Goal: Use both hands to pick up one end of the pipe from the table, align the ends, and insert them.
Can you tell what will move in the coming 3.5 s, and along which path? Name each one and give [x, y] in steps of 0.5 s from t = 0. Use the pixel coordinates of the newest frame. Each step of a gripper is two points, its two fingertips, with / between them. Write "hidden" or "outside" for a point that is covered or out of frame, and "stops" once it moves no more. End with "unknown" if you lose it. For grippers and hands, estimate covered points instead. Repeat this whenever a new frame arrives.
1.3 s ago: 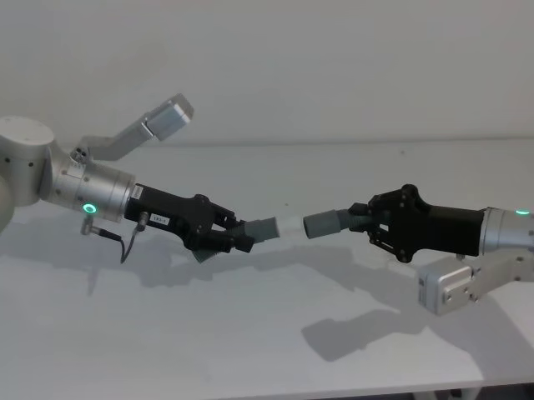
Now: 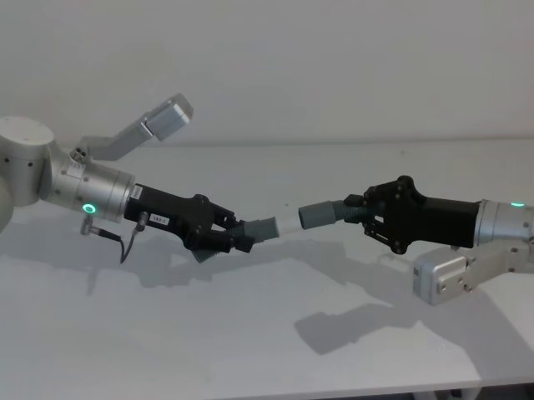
gray hose with white connector: [247, 235] [247, 235] [247, 235] [246, 235] [246, 235] [242, 237] [236, 239] [234, 241]
gray corrugated hose: [342, 212] [341, 214] [340, 215] [335, 215] [331, 216] [323, 217] [313, 218] [307, 218]
robot's right gripper: [347, 213]/[346, 203] [344, 215]/[344, 205] [346, 216]/[346, 206] [345, 215]/[344, 205] [339, 215]/[338, 205] [327, 223]/[326, 213] [312, 226]/[311, 216] [305, 229]/[304, 219]

